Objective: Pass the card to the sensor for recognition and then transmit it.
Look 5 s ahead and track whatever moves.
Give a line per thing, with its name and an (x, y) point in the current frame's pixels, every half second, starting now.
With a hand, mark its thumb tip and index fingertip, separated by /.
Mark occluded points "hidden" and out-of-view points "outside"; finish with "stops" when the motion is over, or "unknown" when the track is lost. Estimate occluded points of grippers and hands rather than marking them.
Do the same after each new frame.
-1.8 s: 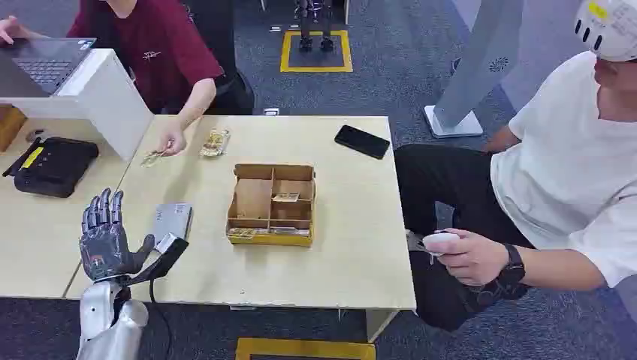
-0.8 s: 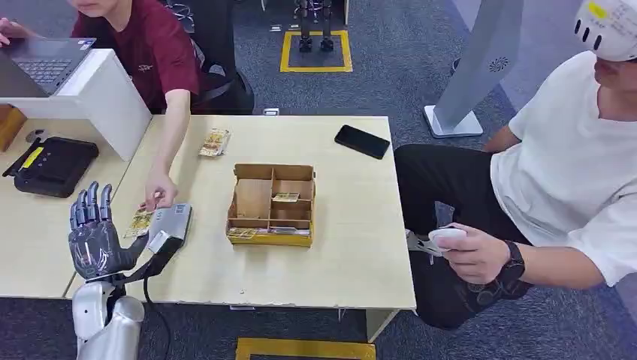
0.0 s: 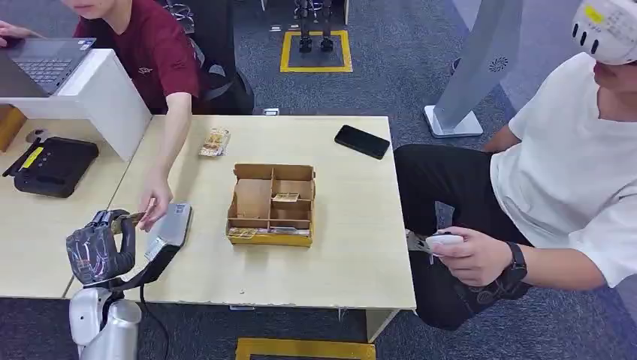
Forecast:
yellow printed card: (126, 222) (125, 233) (165, 234) (161, 230) (157, 227) (159, 226) (168, 209) (168, 197) (157, 194) (149, 194) (152, 202)
white VR controller: (446, 247) (441, 243) (438, 238) (430, 238) (424, 237) (430, 226) (429, 215) (425, 211) (416, 220) (407, 228) (402, 235)
five-fingered robot hand: (126, 221)/(124, 213) (122, 230)/(119, 223) (150, 229)/(145, 220) (153, 227)/(148, 218) (156, 226)/(150, 217) (158, 227)/(152, 218) (161, 208)/(155, 198) (158, 194)/(153, 185) (147, 191)/(141, 182) (140, 190)/(133, 180) (147, 198)/(140, 189)
right-side hand of person in maroon: (143, 212)/(143, 226) (184, 146)/(191, 153) (206, 142)/(214, 147) (204, 141)/(213, 147) (202, 139)/(212, 146) (202, 136)/(213, 145) (201, 137)/(212, 144) (189, 144)/(200, 150) (162, 159)/(171, 165) (142, 169)/(149, 173) (147, 163)/(151, 165)
left-side hand of person in maroon: (1, 44)/(6, 43) (12, 41)/(26, 36) (13, 41)/(27, 37) (13, 40)/(29, 37) (14, 40)/(29, 37) (13, 41)/(28, 37) stops
hand of VR operator: (441, 230)/(431, 249) (435, 227)/(421, 246) (434, 222)/(418, 241) (425, 222)/(410, 241) (419, 221)/(405, 239) (426, 210)/(410, 228) (426, 197)/(408, 216) (422, 193)/(404, 213) (411, 203)/(395, 222) (402, 212)/(388, 231) (397, 220)/(383, 238)

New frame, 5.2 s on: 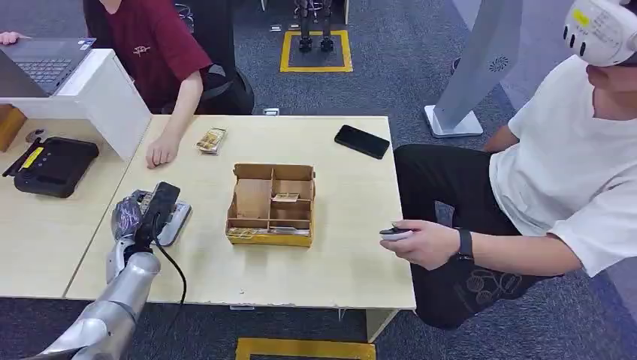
yellow printed card: (152, 205) (152, 211) (152, 213) (153, 217) (156, 221) (171, 201) (137, 149) (115, 135) (145, 129) (210, 137) (208, 141)
white VR controller: (399, 238) (395, 241) (393, 243) (391, 247) (396, 237) (408, 181) (383, 177) (384, 179) (420, 172) (575, 156) (552, 184)
five-fingered robot hand: (149, 202)/(142, 193) (149, 208)/(141, 199) (151, 210)/(142, 201) (153, 214)/(144, 206) (155, 219)/(145, 211) (159, 198)/(152, 190) (124, 147)/(116, 138) (108, 133)/(98, 123) (118, 138)/(98, 114) (177, 151)/(134, 110) (201, 243)/(176, 175)
right-side hand of person in maroon: (148, 163)/(152, 166) (147, 163)/(151, 166) (148, 163)/(151, 166) (148, 163)/(151, 166) (148, 163)/(151, 166) (147, 163)/(151, 166) (168, 144)/(173, 153) (130, 128)/(133, 139) (156, 125)/(158, 134) (211, 124)/(220, 133) (199, 133)/(217, 140)
hand of VR operator: (394, 224)/(380, 242) (388, 227)/(376, 246) (386, 229)/(375, 248) (384, 234)/(373, 253) (391, 221)/(376, 239) (403, 163)/(385, 179) (375, 160)/(360, 177) (376, 164)/(362, 179) (423, 156)/(395, 169) (595, 150)/(550, 142) (567, 177)/(529, 173)

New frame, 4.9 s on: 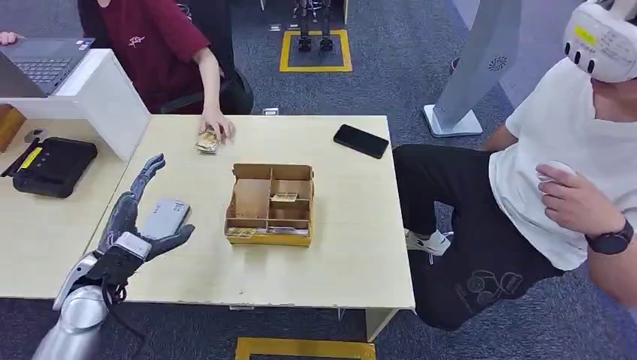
white VR controller: (561, 179) (515, 203) (472, 219) (463, 216) (456, 216) (450, 213) (446, 211) (442, 208) (441, 205) (440, 201) (440, 198)
five-fingered robot hand: (191, 228)/(162, 156) (241, 302)/(229, 251) (254, 318)/(250, 268) (236, 273)/(221, 226) (234, 269)/(216, 222) (238, 267)/(217, 219) (238, 263)/(216, 216) (239, 259)/(215, 212) stops
right-side hand of person in maroon: (200, 132)/(218, 139) (196, 138)/(211, 143) (201, 140)/(213, 146) (200, 139)/(213, 147) (199, 138)/(211, 146) stops
hand of VR operator: (577, 173)/(538, 167) (526, 195)/(496, 196) (482, 208)/(457, 216) (472, 205)/(447, 213) (465, 205)/(441, 213) (456, 201)/(433, 209) (452, 199)/(429, 207) (448, 197)/(425, 205) (446, 194)/(424, 202) (446, 190)/(425, 198) (445, 186)/(425, 195)

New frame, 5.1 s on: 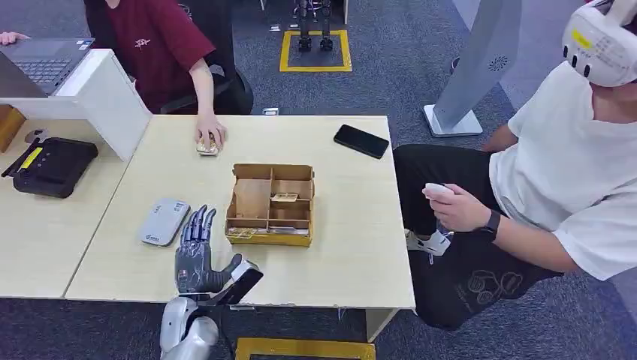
yellow printed card: (242, 233) (242, 233) (242, 233) (242, 233) (242, 234) (242, 235) (242, 237) (239, 241) stops
divided cardboard box: (272, 205) (272, 205) (272, 205) (272, 205) (271, 206) (271, 207) (271, 208) (267, 211) (265, 214) stops
white VR controller: (440, 197) (440, 191) (437, 192) (434, 194) (430, 198) (426, 202) stops
five-fingered robot hand: (239, 256)/(214, 210) (239, 254)/(212, 209) (246, 251)/(221, 205) (254, 249)/(231, 201) (249, 250)/(230, 202) (245, 251)/(229, 204) (240, 252)/(228, 205) (243, 253)/(231, 206) (245, 254)/(234, 210) (243, 250)/(237, 224) (244, 246)/(243, 234)
right-side hand of person in maroon: (196, 139)/(207, 147) (196, 139)/(208, 148) (196, 139)/(208, 148) (196, 139)/(208, 148) (210, 148)/(223, 155) (225, 157)/(237, 162) (239, 166)/(252, 169) (236, 169)/(250, 172) (234, 169)/(249, 173) (239, 162)/(253, 167) (240, 160)/(254, 167)
hand of VR operator: (445, 185)/(425, 194) (445, 179)/(424, 186) (441, 182)/(422, 188) (438, 185)/(420, 190) (436, 189)/(416, 194) (433, 194)/(413, 198) (431, 198)/(409, 202) (433, 196)/(411, 201) (435, 195)/(413, 200) stops

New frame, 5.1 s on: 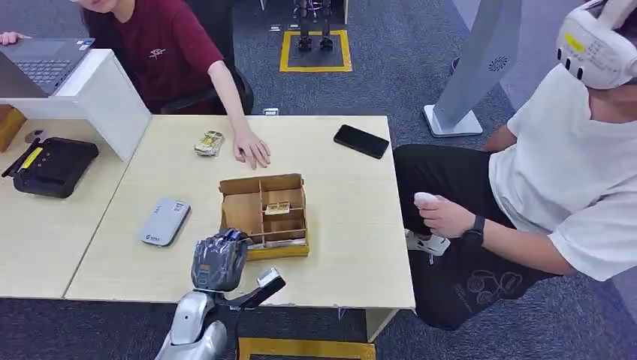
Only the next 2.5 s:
yellow printed card: (238, 243) (223, 220) (208, 196) (195, 174) (188, 152) (182, 130)
white VR controller: (427, 205) (429, 185) (431, 166) (433, 151) (435, 155) (437, 159)
five-fingered robot hand: (245, 245)/(244, 236) (227, 222)/(227, 213) (210, 198)/(210, 190) (195, 176)/(193, 166) (187, 159)/(180, 143) (179, 141)/(167, 120)
right-side hand of person in maroon: (240, 160)/(254, 167) (231, 151)/(241, 160) (221, 142)/(229, 153) (212, 133)/(216, 146) (201, 129)/(202, 141) (191, 125)/(188, 135)
hand of VR operator: (437, 196)/(415, 204) (438, 177)/(415, 184) (440, 159)/(416, 164) (442, 144)/(416, 149) (445, 145)/(418, 152) (448, 146)/(420, 155)

